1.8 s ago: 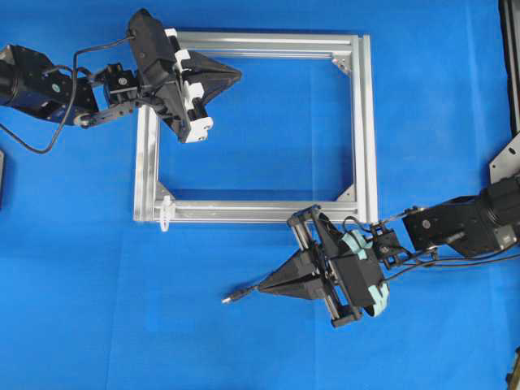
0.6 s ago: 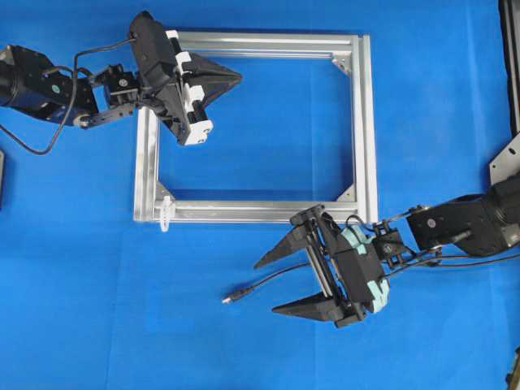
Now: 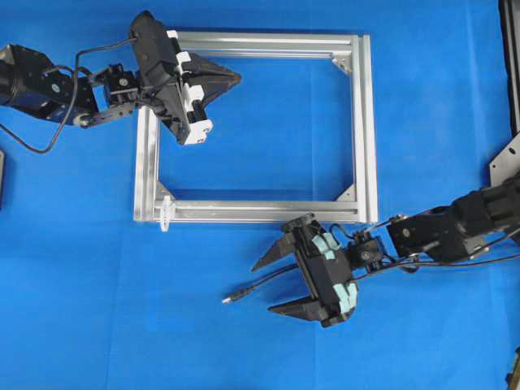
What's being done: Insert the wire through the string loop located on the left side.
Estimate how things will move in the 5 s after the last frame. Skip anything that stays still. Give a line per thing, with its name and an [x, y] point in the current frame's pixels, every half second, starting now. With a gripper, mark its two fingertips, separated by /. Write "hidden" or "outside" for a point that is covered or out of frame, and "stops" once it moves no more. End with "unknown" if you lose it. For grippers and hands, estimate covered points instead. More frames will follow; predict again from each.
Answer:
black wire with plug: [370, 265] [370, 265] [370, 269] [369, 270] [369, 270] [369, 270] [369, 270] [368, 265] [365, 243] [362, 225] [353, 228]
robot's right gripper: [272, 316]/[256, 270] [267, 306]/[258, 277] [262, 292]/[261, 291] [261, 291]/[261, 290] [263, 290]/[262, 288] [263, 289]/[263, 288] [263, 290]/[263, 289] [263, 289]/[263, 288] [253, 240]/[253, 239] [250, 216]/[250, 215] [231, 215]/[231, 214]

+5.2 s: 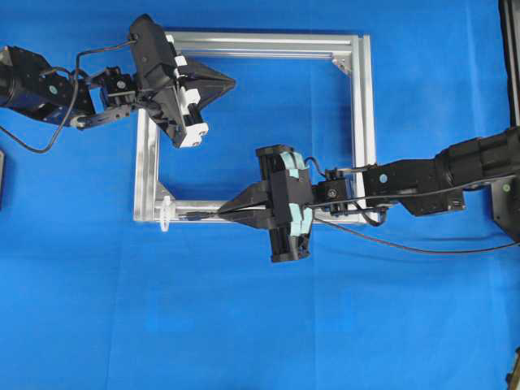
black wire with plug: [348, 231] [344, 232] [343, 233] [343, 233] [343, 233] [338, 236] [327, 240] [323, 242] stops
robot's left gripper: [234, 81]/[236, 84] [235, 81]/[236, 85] [235, 81]/[236, 85] [235, 82]/[236, 85] [235, 82]/[236, 85] [235, 82]/[236, 85] [235, 82]/[236, 85] [235, 82]/[236, 85] [229, 83]/[230, 86] [188, 92]/[189, 95] [140, 102]/[141, 105]
robot's right gripper: [222, 216]/[222, 215] [213, 216]/[213, 215] [213, 216]/[212, 215] [213, 216]/[212, 215] [213, 216]/[212, 215] [202, 217]/[202, 216] [179, 218]/[179, 217] [171, 220]/[171, 218] stops

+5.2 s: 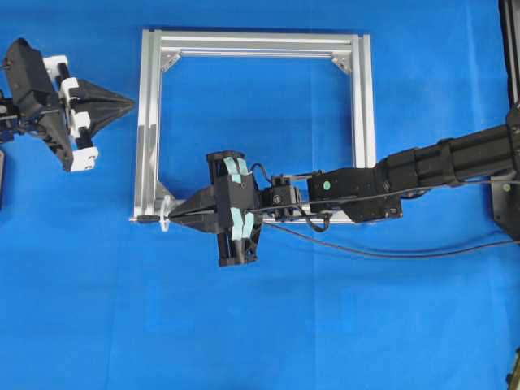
robot's left gripper: [131, 102]/[132, 105] [132, 132]/[132, 135] [127, 205]/[126, 209] [129, 212]/[126, 225] [135, 193]/[121, 248] [153, 204]/[142, 255] [155, 202]/[145, 252] [155, 203]/[146, 252] [154, 215]/[152, 230] [154, 213]/[153, 221] [154, 213]/[153, 220]
robot's right gripper: [171, 220]/[171, 219] [172, 219]/[172, 218] [172, 220]/[172, 219] [172, 219]/[172, 218] [172, 218]/[172, 217] [172, 218]/[172, 217] [172, 219]/[172, 218] [172, 219]/[172, 218] [172, 218]/[172, 217] [173, 217]/[173, 216] [175, 238]/[175, 202]

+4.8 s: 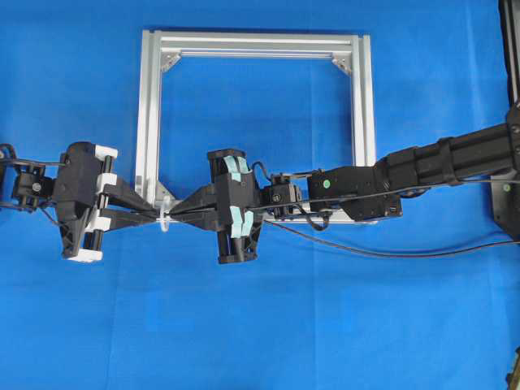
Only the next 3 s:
black wire with plug: [323, 241] [323, 242] [306, 247] [293, 249] [281, 250] [274, 250] [280, 251]
robot's left gripper: [154, 213]/[153, 221] [153, 212]/[152, 220] [120, 205]/[118, 213] [72, 191]/[70, 200] [40, 173]/[38, 182] [40, 172]/[38, 181] [46, 148]/[31, 207]
robot's right gripper: [174, 221]/[174, 213] [181, 248]/[180, 195] stops

